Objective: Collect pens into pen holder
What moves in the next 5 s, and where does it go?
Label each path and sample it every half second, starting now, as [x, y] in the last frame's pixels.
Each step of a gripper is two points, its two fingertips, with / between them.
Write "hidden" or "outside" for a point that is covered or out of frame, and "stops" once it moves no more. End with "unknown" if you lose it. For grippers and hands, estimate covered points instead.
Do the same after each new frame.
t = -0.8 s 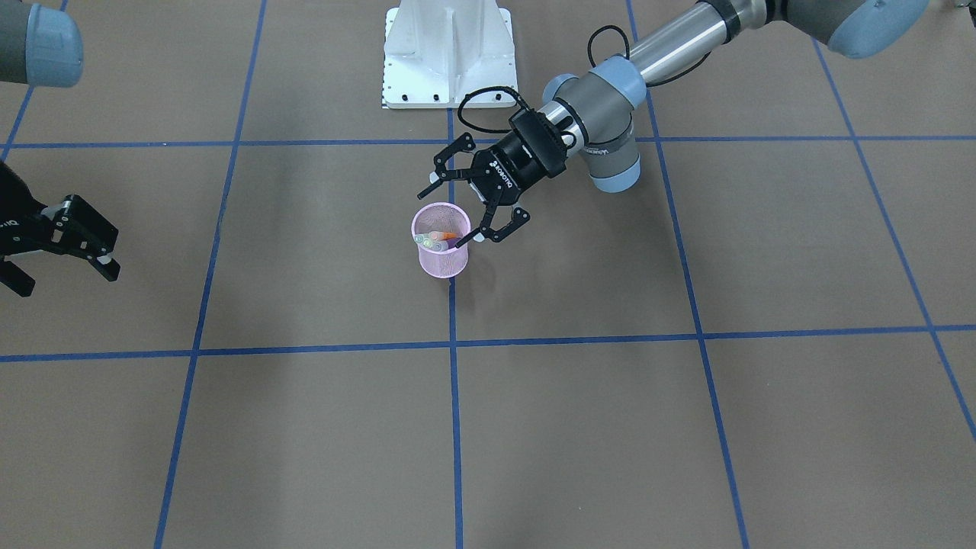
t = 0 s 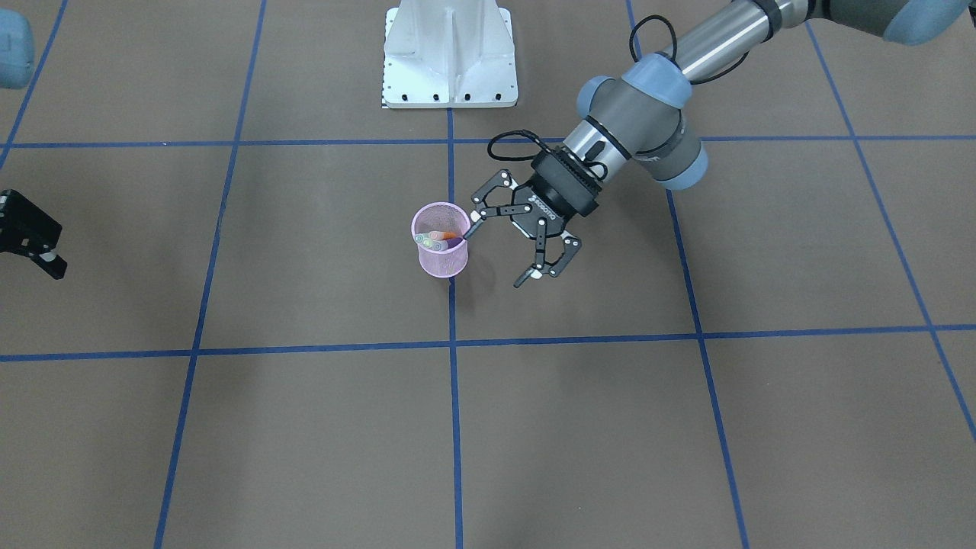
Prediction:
robot's left gripper: [515, 285]/[470, 241] [647, 310]/[595, 272] [836, 303]/[776, 266] outside/[942, 244] outside outside outside stops
robot's right gripper: [65, 277]/outside outside outside outside outside outside outside outside stops

